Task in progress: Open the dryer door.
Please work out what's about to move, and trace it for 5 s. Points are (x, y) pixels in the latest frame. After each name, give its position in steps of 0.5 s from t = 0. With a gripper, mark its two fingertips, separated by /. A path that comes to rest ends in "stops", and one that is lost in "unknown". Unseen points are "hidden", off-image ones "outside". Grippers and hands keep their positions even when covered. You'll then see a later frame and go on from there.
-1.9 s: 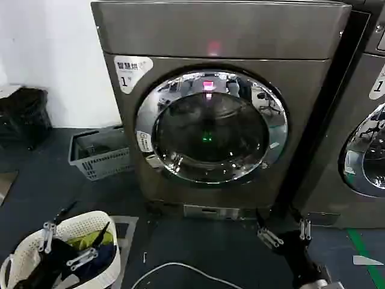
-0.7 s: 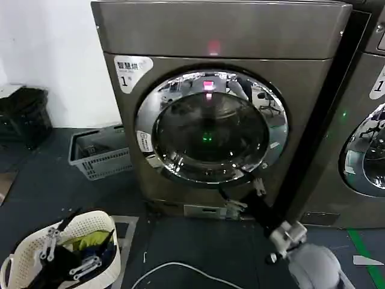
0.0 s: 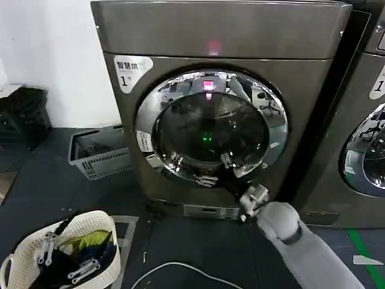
round chrome and glass dryer door: (211, 128) (211, 128) (211, 128) (211, 128) (211, 128) (210, 131) (208, 142) (209, 151) (211, 157) (214, 162) (221, 173)
left gripper: (79, 211)/(112, 231) (77, 210)/(111, 230) (75, 210)/(109, 230) (72, 210)/(106, 230) (70, 210)/(105, 231) (69, 209)/(104, 230) (66, 206)/(102, 224) (67, 194)/(103, 211) (69, 163)/(102, 181) (105, 140)/(131, 159) (152, 143)/(171, 166)
right gripper: (183, 168)/(215, 146) (167, 159)/(194, 137) (158, 156)/(182, 136) (149, 152)/(170, 135) (141, 152)/(158, 135) (138, 168)/(150, 143) (145, 196)/(149, 165) (165, 222)/(166, 186) (187, 250)/(188, 208) (214, 272)/(217, 224) outside

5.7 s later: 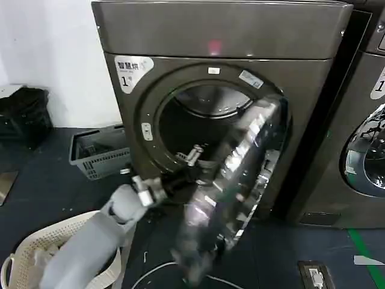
round chrome and glass dryer door: (232, 188) (334, 208) (352, 185) (359, 171) stops
left gripper: (218, 146)/(227, 175) (278, 161)/(292, 204) (348, 173)/(357, 211) (343, 171)/(351, 205) (329, 168)/(335, 199) (345, 185)/(351, 225) (263, 204)/(264, 236) (171, 207)/(167, 217) (114, 236)/(109, 244) (86, 245)/(80, 253) (73, 247)/(67, 255)

